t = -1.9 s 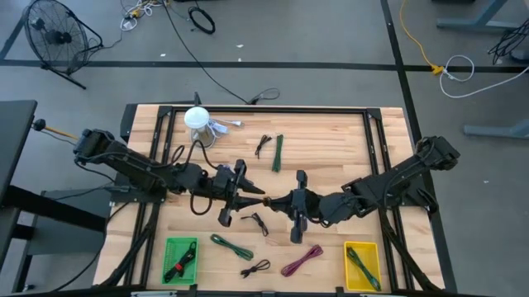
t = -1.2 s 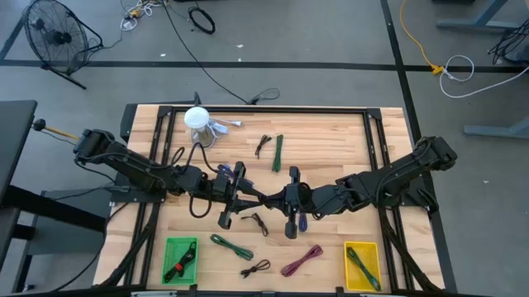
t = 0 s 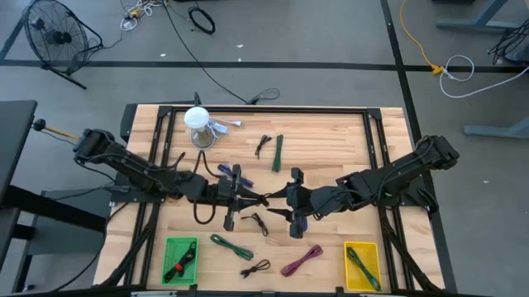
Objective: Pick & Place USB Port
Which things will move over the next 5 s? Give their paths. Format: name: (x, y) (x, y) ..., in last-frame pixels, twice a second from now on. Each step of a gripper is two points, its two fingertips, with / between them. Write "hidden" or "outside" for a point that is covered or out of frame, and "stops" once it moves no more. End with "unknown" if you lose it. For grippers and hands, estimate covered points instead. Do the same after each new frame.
thin black cable bundle: (260, 199) (237, 214) (197, 249) (184, 258) (174, 261) stops
robot's left gripper: (263, 198)/(263, 200) (235, 219)/(235, 220) (192, 256)/(192, 257) (180, 267)/(180, 267) (177, 261)/(177, 262) (174, 259)/(176, 262) (174, 257)/(176, 261) (184, 247)/(187, 256) (210, 196)/(212, 204) (227, 172)/(226, 180) (235, 169)/(233, 177)
robot's right gripper: (267, 209)/(268, 197) (278, 199)/(281, 187) (280, 196)/(284, 185) (280, 196)/(284, 185) (280, 194)/(284, 183) (280, 193)/(284, 181) (280, 193)/(284, 181) (280, 193)/(284, 181) (279, 192)/(283, 181) (282, 186)/(286, 175) (281, 179)/(285, 168)

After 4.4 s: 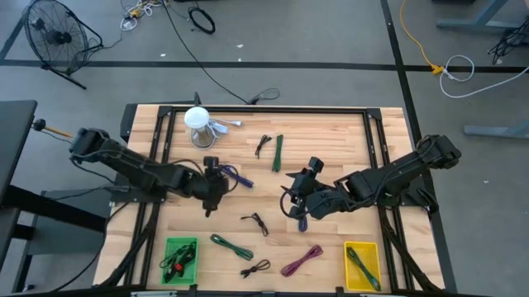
blue cable bundle: (236, 176) (236, 176) (236, 176) (236, 176) (242, 170) (239, 166) (240, 170) (244, 176) (260, 184) (291, 202) (322, 220)
robot's left gripper: (226, 175)/(225, 184) (232, 168)/(230, 177) (233, 172)/(230, 179) (232, 173)/(231, 178) (239, 171)/(239, 172) (239, 163)/(239, 164) (239, 175)/(239, 176) (248, 182)/(248, 183) (248, 180)/(246, 189) (241, 181)/(239, 191) (238, 192)/(234, 201)
robot's right gripper: (282, 186)/(286, 175) (281, 182)/(285, 171) (281, 171)/(285, 160) (280, 169)/(284, 158) (279, 169)/(283, 159) (267, 178)/(271, 167) (246, 183)/(249, 171) (241, 181)/(244, 169) (246, 175)/(246, 175) (281, 190)/(281, 190) (319, 213)/(320, 212)

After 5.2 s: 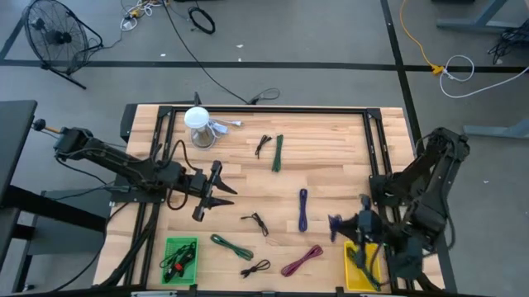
blue cable bundle: (335, 227) (356, 261) (363, 265) (365, 267) hidden hidden hidden hidden hidden (365, 271) (365, 271)
robot's right gripper: (331, 227)/(331, 227) (355, 267)/(356, 267) (367, 270)/(368, 270) (373, 275)/(374, 275) (366, 272)/(367, 272) (367, 269)/(368, 269) (364, 268)/(368, 265) (356, 256)/(362, 252) (319, 234)/(324, 229) (303, 217)/(307, 212) (299, 210)/(308, 204)

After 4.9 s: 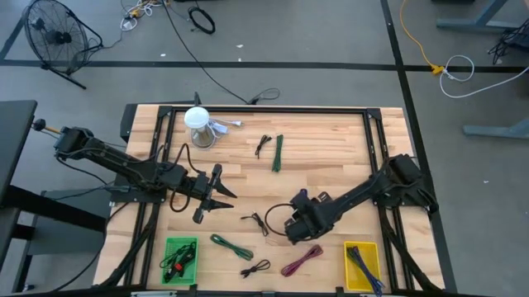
blue cable bundle: (303, 210) (303, 210) (301, 211) hidden (344, 243) (360, 260) (364, 267) (364, 268) (361, 270) hidden hidden
robot's right gripper: (299, 211)/(307, 205) (299, 211)/(309, 205) (303, 211)/(304, 210) (314, 208)/(314, 207) (334, 235)/(335, 235) (374, 268)/(374, 267) (371, 270)/(371, 270) (369, 267)/(370, 267) (366, 271)/(367, 271) (363, 270)/(363, 270) (360, 274)/(364, 271)

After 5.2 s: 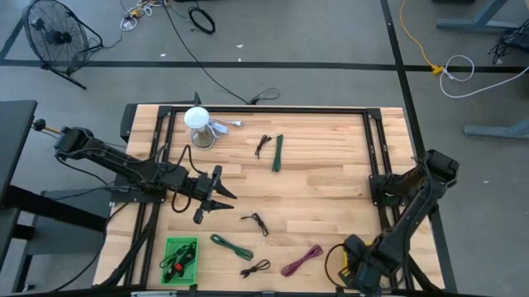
green cable bundle: (278, 153) (278, 153) (278, 153) (278, 153) (278, 153) (278, 153) (277, 153) (275, 154) (272, 155) (282, 162) (300, 196)
robot's right gripper: (355, 272)/(361, 266) (340, 235)/(347, 230) (308, 191)/(314, 186) (281, 156)/(286, 153) (277, 152)/(284, 150) (275, 156)/(283, 154) (273, 157)/(281, 155) (276, 159)/(282, 157) (278, 164)/(278, 163) (288, 166)/(288, 166) (306, 198)/(306, 198)

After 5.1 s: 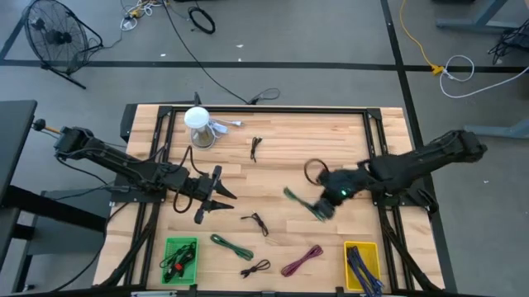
green cable bundle: (304, 205) (333, 224) (361, 244) (383, 261) (380, 265) (378, 268) (376, 270) hidden (374, 271) stops
robot's left gripper: (237, 199)/(234, 207) (237, 199)/(234, 207) (237, 199)/(234, 207) (237, 199)/(234, 207) (237, 198)/(234, 206) (237, 198)/(234, 206) (237, 198)/(234, 206) (237, 198)/(234, 206) (237, 198)/(235, 206) (238, 153)/(241, 158) (246, 142)/(250, 145)
robot's right gripper: (313, 208)/(313, 208) (353, 261)/(353, 261) (381, 261)/(381, 261) (397, 268)/(397, 268) (392, 273)/(392, 273) (389, 274)/(389, 274) (384, 274)/(385, 273) (376, 268)/(383, 262) (339, 230)/(346, 222) (305, 181)/(311, 174) (297, 169)/(302, 161)

